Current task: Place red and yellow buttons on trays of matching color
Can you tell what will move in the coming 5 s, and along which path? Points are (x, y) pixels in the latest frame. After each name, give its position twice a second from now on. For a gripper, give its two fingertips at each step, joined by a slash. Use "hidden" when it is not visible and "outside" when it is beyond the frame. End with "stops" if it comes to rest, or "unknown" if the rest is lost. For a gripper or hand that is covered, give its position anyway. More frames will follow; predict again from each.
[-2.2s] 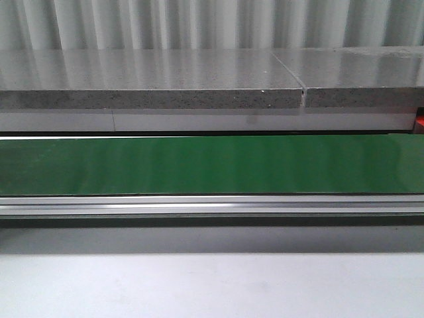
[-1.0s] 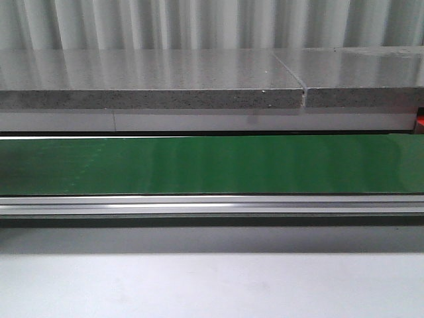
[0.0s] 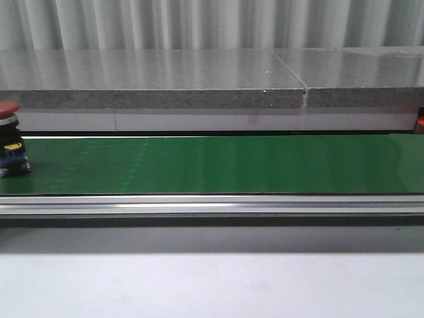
red mushroom push button: (8, 139) (31, 139) (54, 138) (80, 138) (107, 137) (131, 137) (155, 136) (180, 136) (206, 136) (232, 136) (257, 135)

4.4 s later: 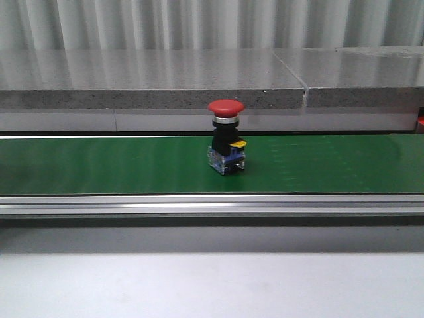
red mushroom push button: (227, 136) (252, 135) (277, 135) (301, 135) (328, 135) (354, 135) (374, 126) (388, 106) hidden hidden hidden
yellow mushroom push button: hidden hidden (14, 140) (36, 140) (61, 139) (86, 139) (112, 139) (139, 138) (165, 138) (190, 138) (215, 138)
black robot gripper: outside outside outside outside outside outside (384, 121)/(414, 109) (379, 118)/(397, 108) outside outside outside

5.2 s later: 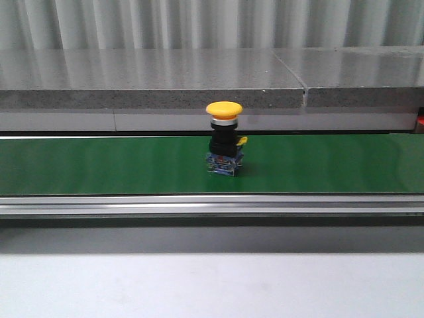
yellow mushroom push button: (225, 138) (249, 138) (276, 138) (304, 137) (332, 137) (359, 136) (377, 136) hidden hidden hidden hidden
black robot gripper: outside outside outside outside (415, 111)/(423, 107) (365, 136)/(403, 124) (360, 138)/(390, 127) outside outside outside outside

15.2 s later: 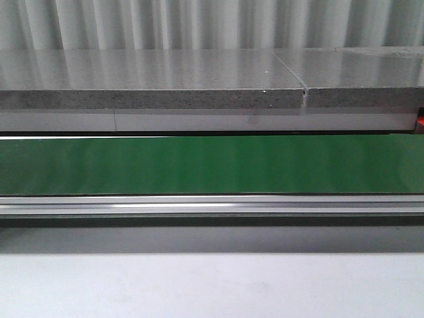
red mushroom push button: hidden (1, 150) (9, 140) (35, 139) (63, 139) (89, 138) (115, 138) (139, 138) (165, 138) (191, 138) (212, 138)

